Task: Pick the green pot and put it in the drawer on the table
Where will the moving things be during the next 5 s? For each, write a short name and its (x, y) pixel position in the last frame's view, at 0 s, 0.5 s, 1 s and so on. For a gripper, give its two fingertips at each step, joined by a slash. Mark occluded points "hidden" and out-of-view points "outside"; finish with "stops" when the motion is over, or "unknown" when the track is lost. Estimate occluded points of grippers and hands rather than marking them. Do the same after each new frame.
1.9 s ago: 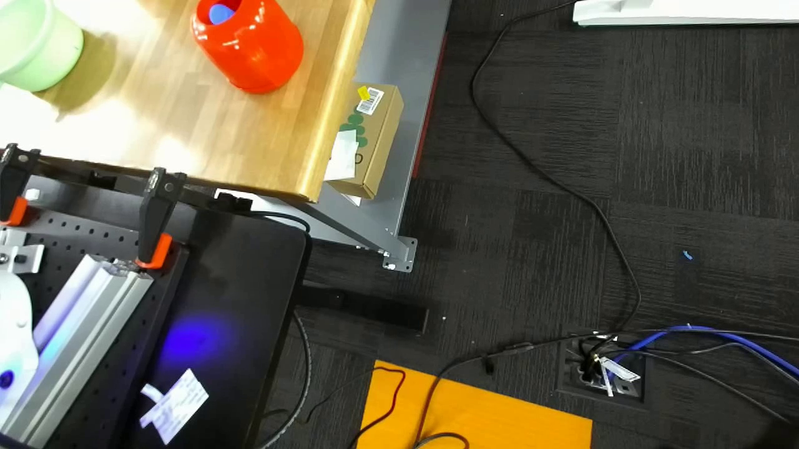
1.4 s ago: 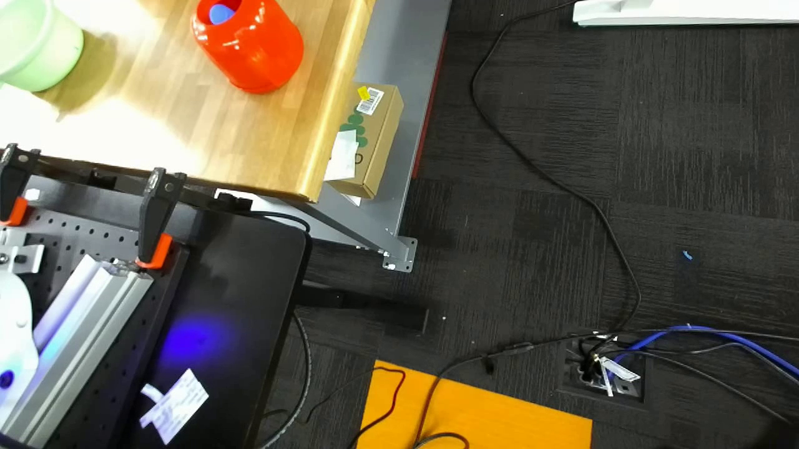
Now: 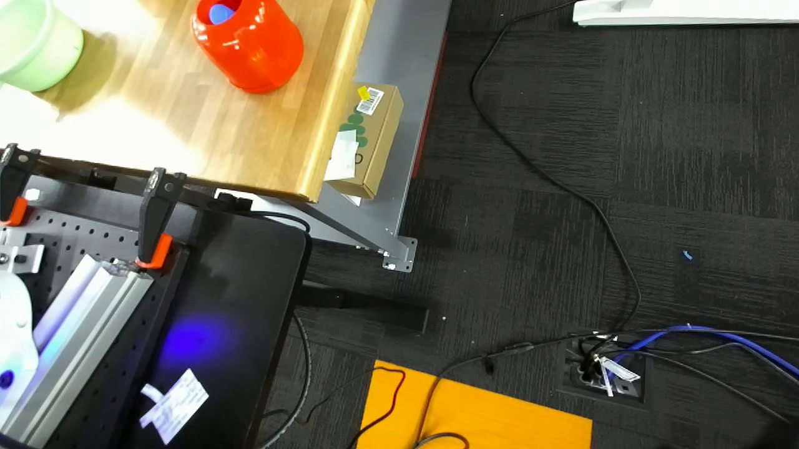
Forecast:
green pot: (25, 35) (25, 35) (25, 35) (25, 35) (25, 35) (43, 41) (73, 52) (92, 57) (106, 60) (120, 62) (120, 62)

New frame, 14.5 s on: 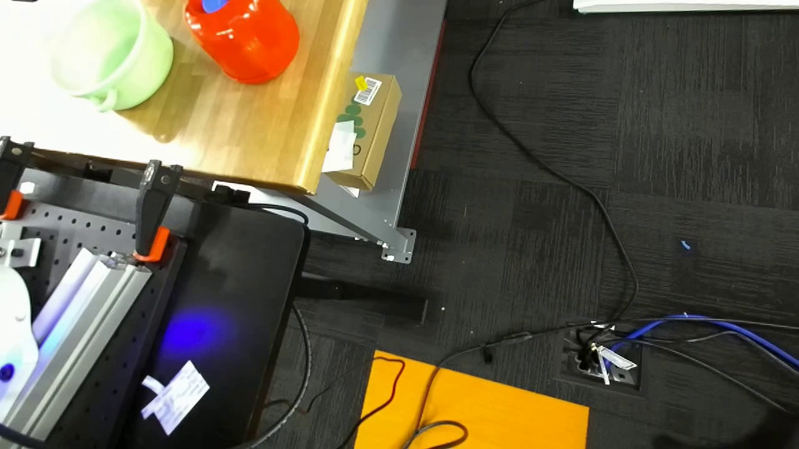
green pot: (111, 51) (111, 51) (110, 50) (110, 50) (109, 51) (107, 54) (105, 57) (82, 52) (55, 46) hidden hidden
black robot gripper: outside outside outside outside (120, 37)/(161, 4) (121, 35)/(146, 14) (121, 33)/(132, 25) (101, 22)/(110, 17) (79, 11)/(87, 5) outside outside

